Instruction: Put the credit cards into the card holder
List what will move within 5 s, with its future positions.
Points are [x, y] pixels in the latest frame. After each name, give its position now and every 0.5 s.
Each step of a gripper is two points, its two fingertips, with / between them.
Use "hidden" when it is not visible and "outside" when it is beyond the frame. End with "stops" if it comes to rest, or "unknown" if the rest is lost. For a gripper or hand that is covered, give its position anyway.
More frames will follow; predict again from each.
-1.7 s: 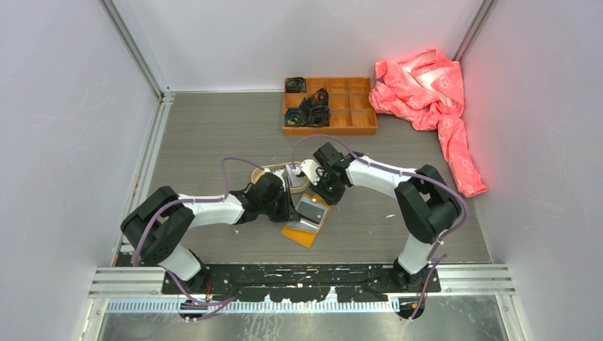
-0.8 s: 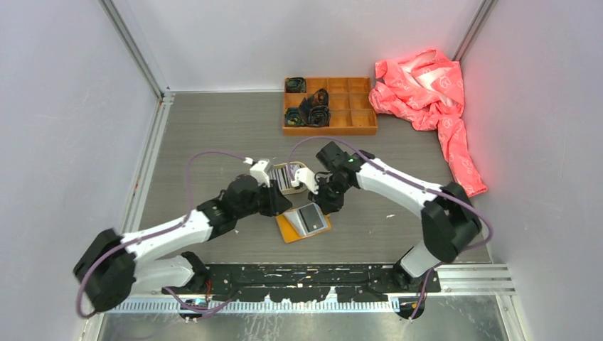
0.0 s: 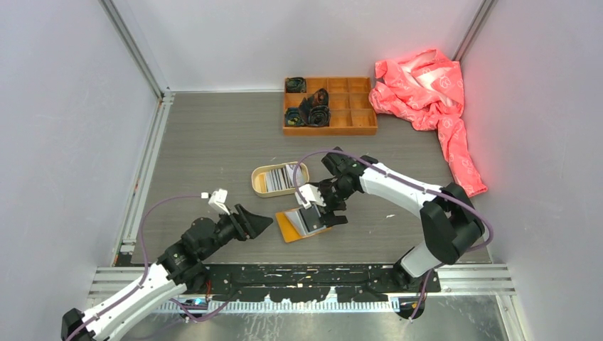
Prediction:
robot's left gripper: [261, 219]/[271, 218] [264, 230]/[276, 226] [268, 226]/[281, 222] [272, 222]/[282, 219] [284, 218]/[293, 217] [303, 215]/[313, 214] [302, 218]/[308, 218] [306, 220]/[308, 220] [309, 225]/[311, 224] stops
robot's right gripper: [327, 226]/[317, 203] [327, 223]/[320, 205] [324, 218]/[319, 205] [325, 215]/[324, 212] [326, 213]/[325, 211] [327, 219]/[326, 216] [337, 219]/[333, 209] [321, 214]/[323, 208] [324, 216]/[329, 213] [321, 217]/[327, 216] [318, 214]/[321, 214]

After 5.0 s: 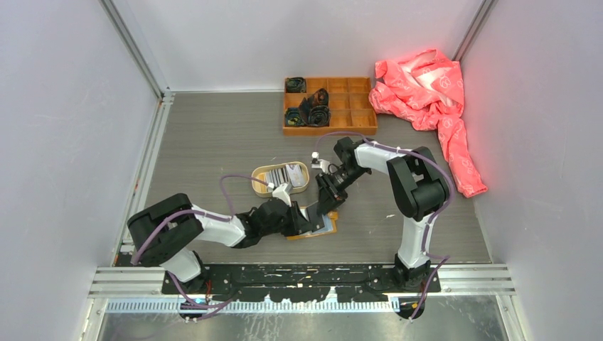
robot's left gripper: [309, 227]/[312, 226] [305, 227]/[312, 226] [308, 223]/[319, 223] [306, 223]/[317, 224] [303, 223]/[312, 223] [300, 222]/[308, 222] [298, 221]/[305, 220] [298, 222]/[306, 221] [289, 216]/[299, 216] [261, 220]/[279, 220] [271, 217]/[284, 216]
robot's right gripper: [318, 214]/[321, 215] [316, 215]/[317, 215] [314, 215]/[315, 216] [314, 215]/[314, 216] [314, 215]/[315, 216] [319, 211]/[321, 211] [315, 211]/[316, 210] [314, 209]/[315, 209] [304, 204]/[305, 203] [293, 206]/[294, 205] [304, 192]/[305, 191]

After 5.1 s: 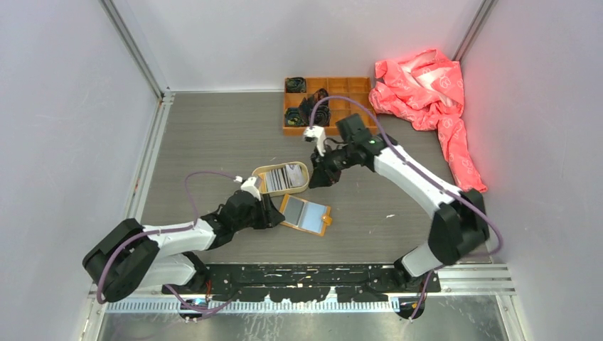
orange card holder: [305, 215] [316, 216] stops
robot's left gripper: [275, 218]/[284, 217] [294, 232]/[295, 231] [271, 212]/[288, 214] [258, 183]/[276, 181] [265, 184]/[278, 180] [271, 180]/[283, 174] [277, 178]/[285, 172] [282, 177]/[288, 171] [282, 178]/[288, 172] [279, 173]/[284, 168] [279, 175]/[280, 174]
robot's right gripper: [309, 186]/[311, 183] [320, 181]/[323, 174] [324, 181]/[329, 172] stops

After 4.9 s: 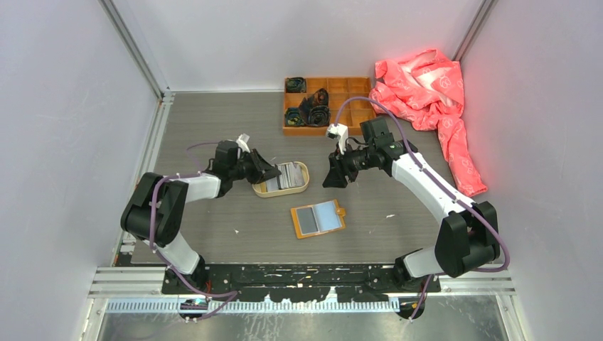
black credit card: [277, 177] [270, 178] [263, 178] [276, 200] [289, 214] [299, 212] [301, 211] [306, 210] [314, 210] [322, 210] [322, 212]
robot's left gripper: [279, 174]/[281, 173] [271, 175]/[271, 175] [258, 175]/[258, 175] [266, 196]/[266, 196] [289, 212]/[289, 212] [295, 208]/[295, 209] [298, 207]/[298, 208] [299, 207]/[299, 208] [275, 205]/[282, 210] [274, 225]/[284, 225] [291, 222]/[299, 221]
robot's right gripper: [323, 184]/[328, 177] [323, 185]/[328, 177] [328, 184]/[333, 173] [326, 189]/[334, 168] [319, 207]/[319, 188] [310, 209]/[311, 198] [306, 207]/[306, 203] [306, 205]/[306, 205] [323, 199]/[323, 198] [326, 203]/[326, 203] [325, 207]/[325, 207]

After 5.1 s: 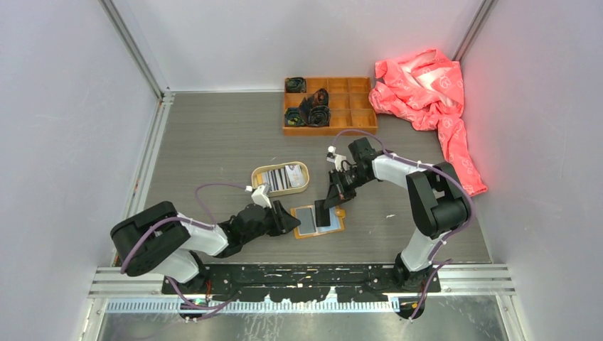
robot's left gripper: [292, 222]/[299, 221] [293, 221]/[294, 221] [294, 219]/[297, 219] [296, 226]/[299, 226] [298, 225]/[301, 224] [297, 223]/[300, 223] [299, 221]/[302, 220] [301, 219]/[304, 219] [303, 218]/[306, 218] [305, 218]/[308, 218] [297, 217]/[301, 217]

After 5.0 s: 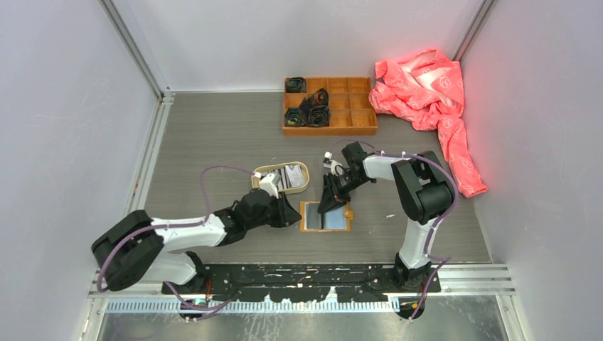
robot's left gripper: [297, 217]/[301, 217] [329, 219]/[332, 220] [330, 218]/[333, 219] [325, 214]/[329, 216] [320, 213]/[324, 215] [289, 208]/[305, 215] [288, 209]/[299, 212] [296, 209]/[304, 211] [299, 215]/[305, 217] [291, 212]/[298, 214] [292, 219]/[299, 220]
robot's right gripper: [319, 211]/[322, 212] [319, 211]/[322, 212] [319, 211]/[323, 212] [320, 209]/[326, 210] [325, 205]/[332, 205] [334, 201]/[334, 199] [329, 208]/[329, 208] [324, 203]/[324, 202] [317, 207]/[317, 206] [318, 198]/[319, 196] [322, 207]/[323, 206]

